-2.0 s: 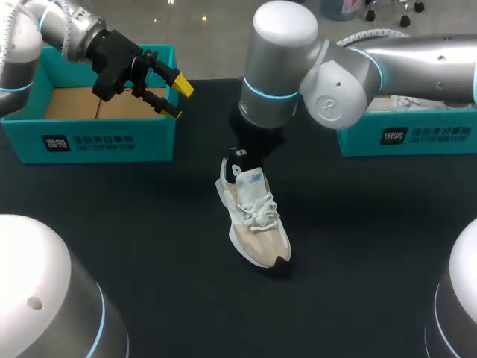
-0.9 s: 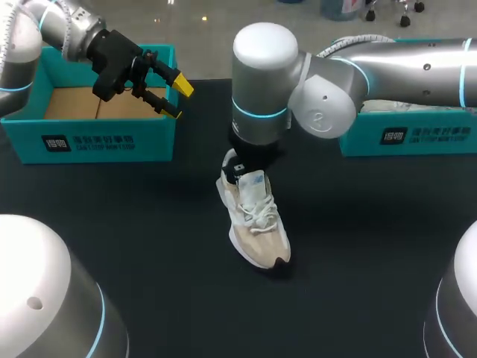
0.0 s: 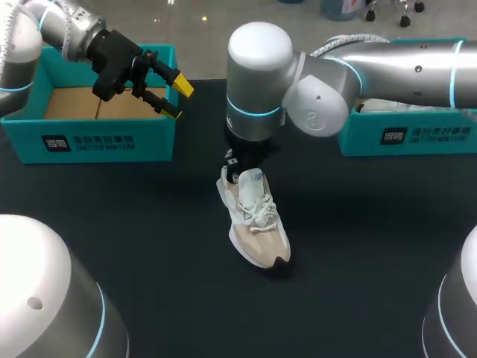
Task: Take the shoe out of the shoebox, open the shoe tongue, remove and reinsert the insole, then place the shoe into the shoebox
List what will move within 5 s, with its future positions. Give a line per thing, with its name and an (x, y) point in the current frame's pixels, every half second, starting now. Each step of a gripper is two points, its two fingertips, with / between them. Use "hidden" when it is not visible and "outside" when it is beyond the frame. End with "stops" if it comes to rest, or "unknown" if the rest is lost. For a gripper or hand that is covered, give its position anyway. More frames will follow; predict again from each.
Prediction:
robot's right gripper: (245, 183)/(245, 183) (243, 188)/(243, 188) (238, 178)/(238, 178) (237, 179)/(237, 179) (239, 185)/(239, 185) (246, 187)/(246, 187) (249, 195)/(249, 195) (251, 188)/(251, 188) (246, 192)/(255, 189) (231, 193)/(265, 183) (231, 190)/(266, 180)

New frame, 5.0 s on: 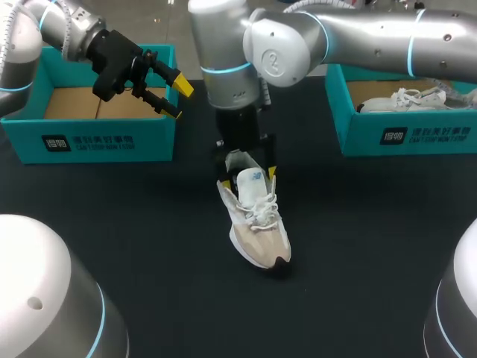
robot's right gripper: (231, 190)/(266, 180) (232, 188)/(268, 176) (231, 184)/(267, 172) (230, 184)/(268, 172) (229, 191)/(269, 178) (239, 196)/(270, 187) (257, 194)/(258, 193) (254, 192)/(254, 192) (247, 185)/(247, 185) (245, 188)/(245, 188) (243, 195)/(243, 195)

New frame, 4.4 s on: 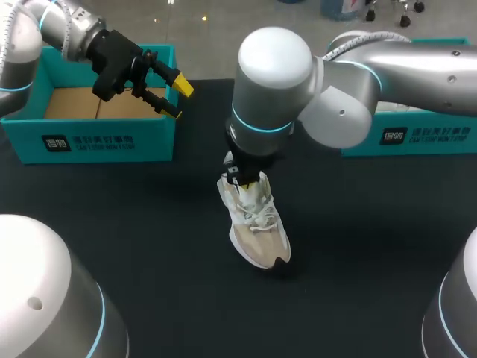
robot's right gripper: (244, 186)/(244, 186) (243, 193)/(243, 193) (244, 200)/(244, 200) (245, 189)/(245, 189) (249, 190)/(249, 190) (249, 178)/(249, 178) (246, 174)/(246, 174) (247, 173)/(247, 173) (244, 171)/(244, 171) (244, 158)/(242, 151) (239, 158)/(233, 140)

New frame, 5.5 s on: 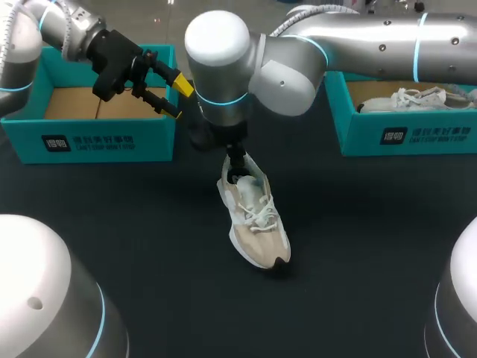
white and beige sneaker: (253, 212) (253, 212) (254, 213) (268, 194) (272, 164) (274, 154) (276, 147) (292, 135) (329, 105) (358, 84) (372, 79)
robot's right gripper: (236, 166)/(228, 146) (239, 172)/(233, 152) (242, 167)/(241, 161) (250, 151)/(249, 146) (256, 114)/(255, 108) (262, 97)/(261, 90) (262, 98)/(261, 91) (268, 88)/(267, 82) (316, 57)/(315, 52) (340, 44)/(339, 39) (356, 38)/(356, 32)

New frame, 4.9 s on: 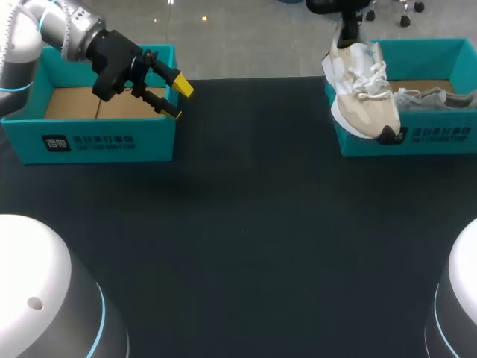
white and beige sneaker: (361, 84) (416, 60) (430, 58) (444, 57) (449, 50) (434, 37) (426, 32) (421, 31) (415, 29) (411, 31) (408, 47)
robot's right gripper: (346, 43)/(346, 38) (392, 24)/(391, 19) (409, 23)/(407, 18) (425, 21)/(424, 16) (450, 14)/(451, 9) (462, 13)/(466, 9) (473, 17)/outside (475, 17)/outside (472, 21)/outside (465, 37)/(472, 36) (463, 53)/(469, 53)

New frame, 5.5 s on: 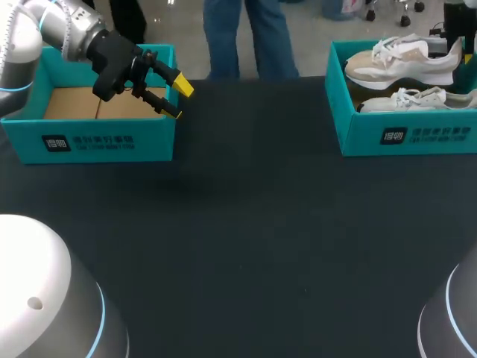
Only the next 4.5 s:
white and beige sneaker: (405, 63) (404, 71) (405, 78) stops
robot's left gripper: (189, 94)/(179, 115) (189, 94)/(179, 115) (189, 94)/(179, 115) (189, 94)/(179, 115) (189, 94)/(179, 115) (189, 94)/(179, 115) (191, 80)/(178, 107) (195, 72)/(177, 108) (195, 64)/(178, 102) (184, 60)/(177, 93)
robot's right gripper: (458, 62)/(464, 62) (455, 71)/(461, 70) (456, 82)/(462, 81) (452, 84)/(464, 83) (442, 64)/outside (442, 55)/outside (445, 67)/outside (432, 82)/(471, 81) (433, 83)/(472, 83) (436, 92)/(476, 90)

